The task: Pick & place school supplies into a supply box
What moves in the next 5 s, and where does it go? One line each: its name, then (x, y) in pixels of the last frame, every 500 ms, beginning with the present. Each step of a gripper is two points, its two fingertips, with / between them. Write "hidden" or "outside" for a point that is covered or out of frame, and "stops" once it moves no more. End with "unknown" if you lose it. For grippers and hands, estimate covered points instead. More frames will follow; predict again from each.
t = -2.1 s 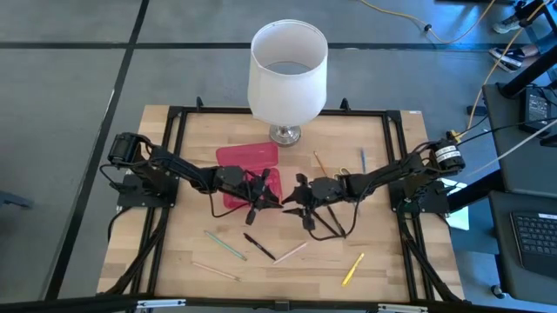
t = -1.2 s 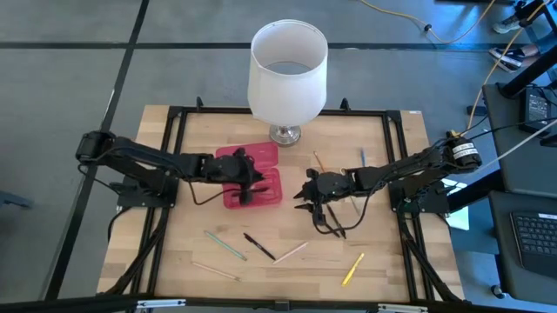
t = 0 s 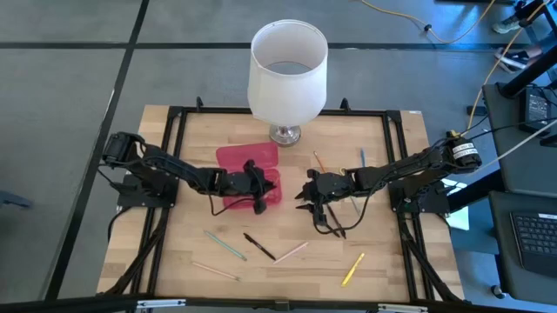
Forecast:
orange pencil: (270, 185) (266, 186) (255, 188) (250, 185) (245, 189) (245, 192) (245, 195) stops
robot's left gripper: (276, 185)/(276, 186) (275, 184)/(276, 186) (260, 184)/(260, 185) (251, 179)/(251, 180) (247, 189)/(247, 190) (248, 191)/(248, 192) (247, 194)/(247, 194) (247, 193)/(248, 195) (253, 191)/(255, 196) (254, 189)/(257, 198) (261, 200)/(258, 211)

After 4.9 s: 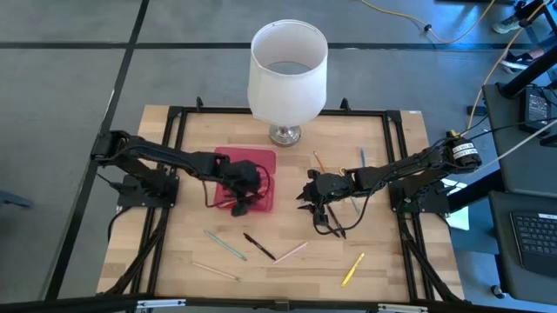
black pen: (259, 247) (259, 247) (259, 247) (259, 247) (259, 247) (259, 245) (257, 241) (250, 216) (246, 199) (248, 203) (251, 207)
robot's left gripper: (258, 195)/(257, 205) (260, 223)/(253, 234) (256, 238)/(249, 248) (257, 234)/(252, 243) (252, 236)/(249, 244) (251, 237)/(249, 242) (250, 237)/(249, 239) (242, 205)/(242, 208) (237, 197)/(238, 200) (240, 196)/(241, 199) (242, 195)/(242, 200)

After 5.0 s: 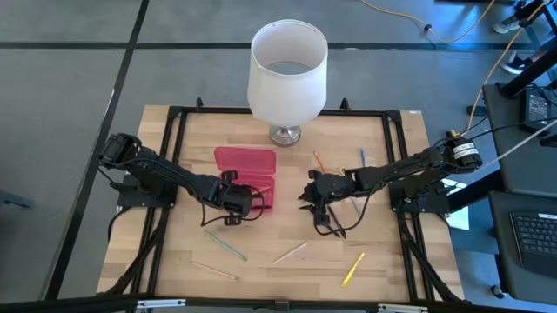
blue pen: (364, 166) (364, 166) (364, 166) (364, 166) (364, 166) (362, 166) (360, 166) (358, 166) (358, 165) (352, 164) (325, 169)
robot's left gripper: (242, 195)/(242, 200) (242, 192)/(243, 202) (244, 188)/(245, 198) (244, 188)/(245, 198) (244, 188)/(245, 198) (244, 188)/(245, 198) (244, 188)/(245, 198) (244, 188)/(245, 198) (244, 189)/(245, 198) (244, 189)/(245, 199) (255, 192)/(256, 201)
robot's right gripper: (300, 208)/(299, 200) (332, 169)/(338, 163) (361, 150)/(369, 146) (358, 152)/(366, 149) (364, 154)/(372, 153) (357, 150)/(365, 148) (353, 153)/(360, 151) (351, 158)/(358, 156) (353, 158)/(356, 157) (349, 155)/(351, 154) (318, 159)/(319, 158)

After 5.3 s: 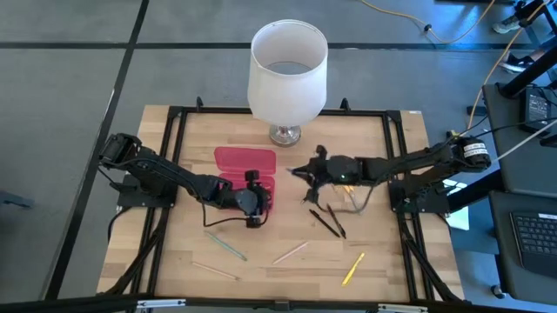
blue pen: (304, 174) (307, 201) (308, 206) (303, 205) (295, 204) (284, 203) (272, 201) (259, 190) (249, 186) (249, 188) (250, 190)
robot's left gripper: (273, 193)/(273, 203) (288, 199)/(287, 209) (297, 197)/(295, 207) (297, 201)/(295, 210) (295, 202)/(293, 211) (294, 203)/(294, 205) (287, 196)/(287, 197) (267, 188)/(267, 189) (253, 190)/(253, 191) (248, 189)/(248, 190) (244, 192)/(244, 194)
robot's right gripper: (292, 173)/(293, 171) (293, 208)/(292, 205) (300, 217)/(299, 214) (289, 211)/(288, 208) (282, 209)/(282, 206) (281, 210)/(280, 207) (279, 204)/(279, 196) (287, 192)/(288, 185) (302, 182)/(304, 176) (311, 175)/(315, 170) (314, 176)/(317, 171)

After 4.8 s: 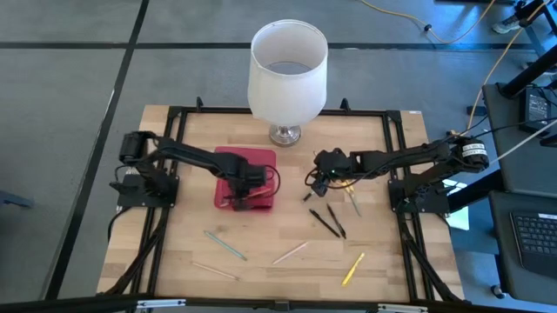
robot's left gripper: (244, 191)/(244, 192) (243, 192)/(243, 194) (233, 190)/(233, 193) (237, 204)/(236, 208) (242, 222)/(239, 233) (247, 241)/(243, 253) (245, 251)/(243, 261) (242, 254)/(241, 260) (241, 256)/(241, 257) (247, 256)/(247, 256) (250, 231)/(250, 232)

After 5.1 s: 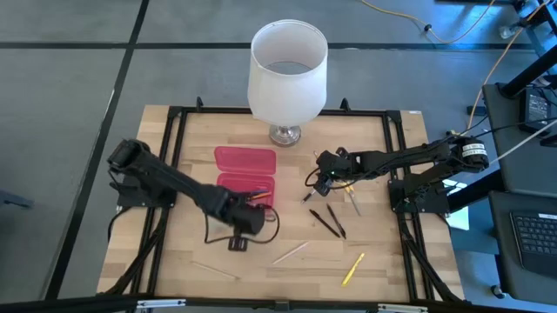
robot's left gripper: (252, 227)/(252, 227) (269, 196)/(269, 196) (270, 191)/(270, 191) (264, 193)/(264, 193) (264, 193)/(264, 195) (264, 192)/(265, 196) (260, 213)/(260, 216) (255, 228)/(254, 231) (257, 222)/(254, 234) (250, 239)/(247, 252) (245, 259)/(242, 271)

